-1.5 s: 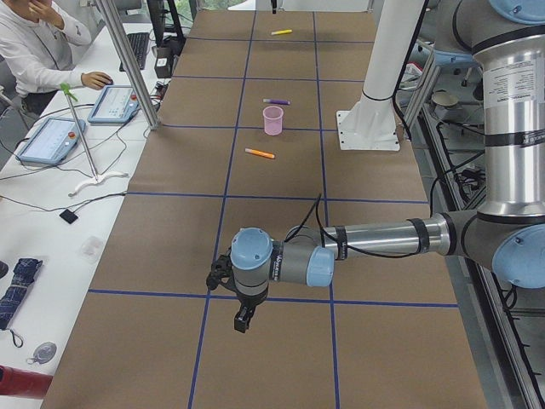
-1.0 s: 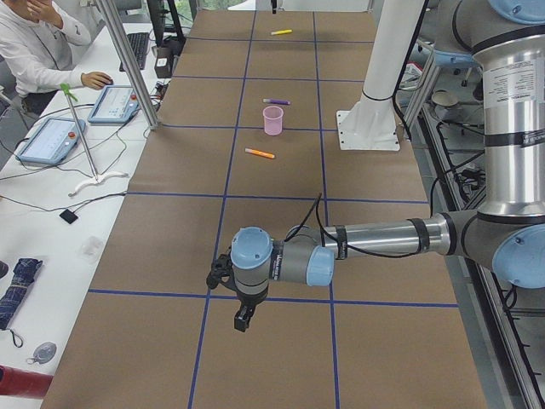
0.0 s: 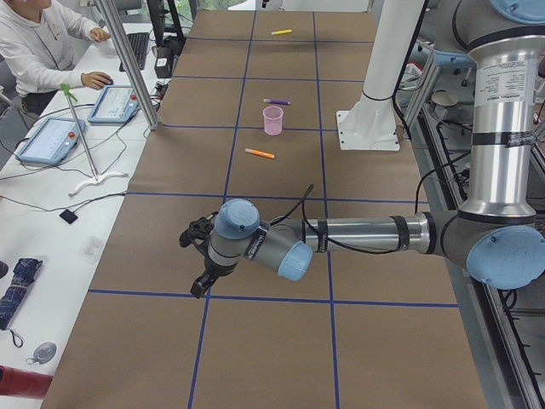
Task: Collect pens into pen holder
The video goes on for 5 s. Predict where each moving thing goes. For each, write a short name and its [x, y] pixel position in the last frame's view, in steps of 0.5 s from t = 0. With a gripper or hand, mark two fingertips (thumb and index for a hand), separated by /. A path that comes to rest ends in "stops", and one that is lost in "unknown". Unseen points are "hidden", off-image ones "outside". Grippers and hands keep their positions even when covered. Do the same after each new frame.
yellow pen: [282, 32] [282, 32] [282, 32] [282, 32] [282, 32] [282, 32] [282, 32] [279, 32] [271, 35] [263, 48] [255, 60]
human hand on the right: [104, 38]/[110, 36] [119, 38]/[126, 37] [133, 38]/[142, 37] [136, 38]/[144, 37] [136, 38]/[144, 37] [135, 37]/[143, 36] [134, 36]/[142, 35] [130, 40]/[138, 39] [124, 46]/[131, 45] [120, 45]/[127, 44] [116, 45]/[123, 44]
robot's left gripper: [202, 294]/[224, 271] [186, 282]/[210, 261] [184, 279]/[208, 259] stops
robot's right gripper: [263, 9]/[259, 1] [267, 12]/[262, 4] [270, 25]/[267, 17] [275, 32]/[272, 25] [278, 33]/[277, 28] [279, 34]/[277, 30] [279, 36]/[278, 33] [276, 35]/[275, 33] [263, 30]/[263, 29] [249, 32]/[249, 31] [246, 51]/[245, 51]

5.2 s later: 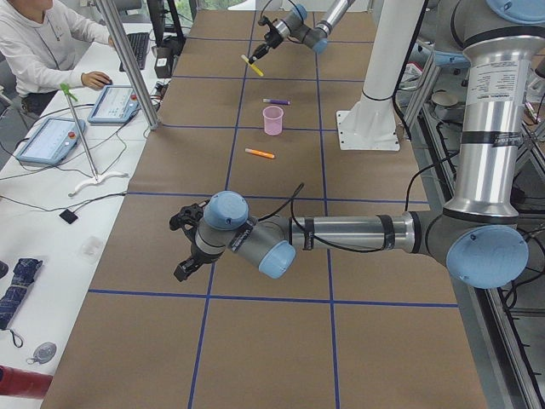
yellow pen: [252, 66] [258, 82] [265, 98] [272, 118] stops
human hand on the left: [104, 77]/[112, 81] [104, 77]/[112, 81] [104, 77]/[112, 81] [104, 77]/[112, 81] [104, 77]/[112, 81] [104, 77]/[112, 81] [103, 77]/[110, 80] [101, 77]/[108, 80] [99, 76]/[107, 79] [98, 75]/[106, 77] [85, 79]/[92, 81]
human hand on the right: [115, 44]/[121, 43] [115, 44]/[121, 43] [115, 44]/[121, 43] [115, 44]/[121, 43] [115, 44]/[121, 43] [115, 44]/[121, 43] [112, 45]/[118, 46] [109, 46]/[115, 49] [108, 47]/[114, 51] [109, 47]/[115, 50] [100, 53]/[105, 56]
robot's left gripper: [185, 276]/[210, 258] [186, 277]/[211, 259] [187, 280]/[212, 261] [187, 280]/[212, 261] [187, 278]/[212, 260] [199, 260]/[220, 240] [220, 243]/[234, 223] [233, 239]/[246, 221] [238, 238]/[248, 224] [241, 236]/[248, 225] [244, 234]/[246, 230]
robot's right gripper: [249, 65]/[248, 64] [257, 90]/[256, 89] [261, 95]/[260, 94] [265, 103]/[264, 96] [256, 99]/[254, 90] [237, 92]/[237, 83] [234, 64]/[235, 55] [236, 43]/[236, 35] stops

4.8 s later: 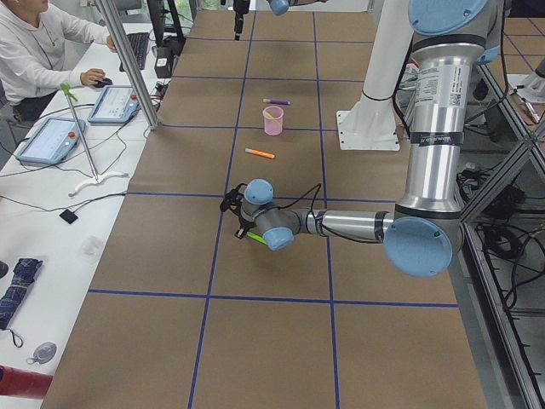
green pen: [257, 238] [250, 208] [243, 178] hidden hidden hidden hidden [273, 122] stops
human hand on the left: [98, 75]/[106, 77] [66, 84]/[72, 88] [34, 94]/[39, 99] [15, 98]/[20, 104] [12, 98]/[17, 103] [26, 91]/[31, 96] [40, 85]/[45, 90] [51, 79]/[57, 84] stops
human hand on the right: [110, 47]/[116, 49] [85, 61]/[91, 65] [60, 75]/[65, 80] [48, 81]/[54, 87] [48, 81]/[54, 87] [51, 79]/[54, 85] [54, 77]/[54, 83] stops
robot's left gripper: [243, 234]/[246, 230] [244, 227]/[246, 224] [233, 178]/[236, 175] [231, 129]/[235, 128] [256, 91]/[260, 90] [262, 85]/[265, 83] [262, 88]/[265, 86] [257, 92]/[273, 82] [252, 99]/[269, 89] [250, 110]/[266, 101] [252, 121]/[267, 111]

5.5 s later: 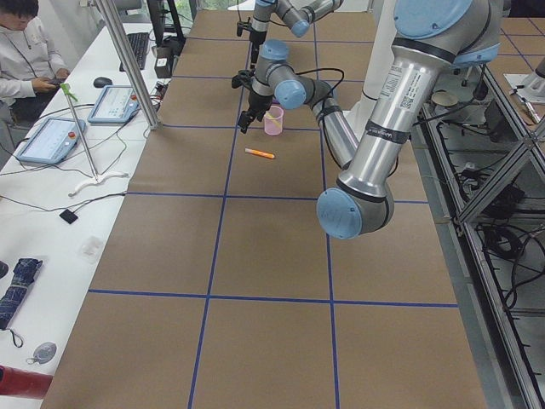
robot's right gripper: [252, 70]/[252, 61] [264, 92]/[266, 82] [267, 102]/[271, 94] [271, 104]/[273, 99] [272, 105]/[274, 100] [271, 102]/[271, 100] [255, 89]/[256, 87] [252, 83]/[253, 82] [258, 90]/[259, 88] [262, 96]/[263, 95] [261, 98]/[264, 92]

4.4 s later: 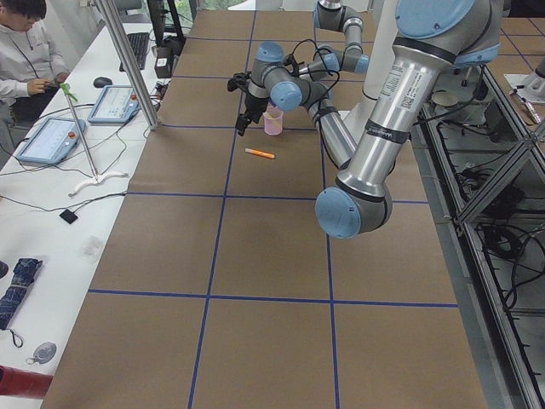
purple pen: [270, 106] [271, 111] [272, 116] [273, 120] hidden hidden hidden hidden hidden hidden hidden
orange pen: [260, 153] [260, 153] [260, 153] [260, 153] [260, 153] [260, 153] [260, 153] [260, 153] [260, 147] [260, 140] [261, 129]
human hand on the left: [45, 82]/[51, 85] [48, 82]/[54, 86] [51, 82]/[57, 86] [46, 82]/[52, 86] [21, 81]/[27, 85] [19, 86]/[25, 90] [19, 91]/[25, 97] [19, 96]/[26, 103] [27, 95]/[33, 101] [36, 93]/[41, 98] [43, 94]/[48, 98]
human hand on the right: [58, 79]/[55, 84] [58, 79]/[55, 84] [57, 79]/[55, 84] [51, 79]/[47, 83] [26, 78]/[19, 83] [21, 80]/[17, 86] [18, 83]/[17, 90] [16, 86]/[18, 93] [23, 87]/[24, 94] [32, 89]/[30, 94] [39, 78]/[36, 81]
robot's left gripper: [241, 135]/[255, 124] [241, 135]/[255, 124] [242, 137]/[255, 125] [247, 145]/[258, 131] [248, 158]/[257, 144] [251, 155]/[258, 142] [254, 153]/[257, 147] [253, 154]/[257, 148] [253, 155]/[256, 150] [254, 151]/[255, 149] [254, 122]/[256, 119]
robot's right gripper: [262, 96]/[263, 94] [262, 98]/[264, 93] [253, 93]/[258, 85] [238, 80]/[243, 71] [234, 59]/[236, 49] [234, 52]/[236, 43] stops

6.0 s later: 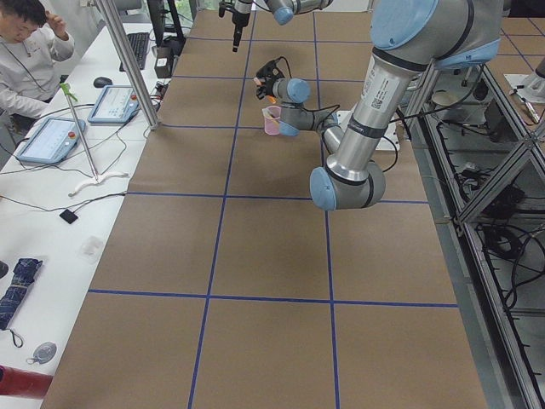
orange pen: [265, 90] [269, 105] [273, 118] stops
human hand on the left: [53, 103]/[58, 107] [46, 104]/[51, 108] [39, 105]/[45, 109] [38, 107]/[44, 111] [37, 109]/[43, 113] [37, 111]/[42, 114] outside outside outside outside [26, 92]/[31, 98]
human hand on the right: [49, 21]/[44, 14] [30, 17]/[27, 9] [14, 16]/[11, 8] [26, 47]/[25, 45] [37, 78]/[39, 81] [45, 99]/[49, 105] outside outside outside outside [20, 87]/[12, 95]
robot's left gripper: [259, 88]/[262, 85] [261, 90]/[264, 88] [258, 94]/[267, 86] [257, 94]/[270, 83] [258, 102]/[272, 90] [236, 133]/[253, 123] [204, 192]/[226, 178] [208, 260]/[225, 236] [231, 299]/[245, 270] [243, 313]/[255, 283] [247, 316]/[259, 285]
robot's right gripper: [234, 52]/[236, 43] [234, 52]/[236, 43] [234, 52]/[236, 43] [233, 49]/[234, 39] [234, 34]/[233, 25] [243, 13]/[240, 5] [258, 4]/outside [274, 4]/outside [277, 5]/outside stops

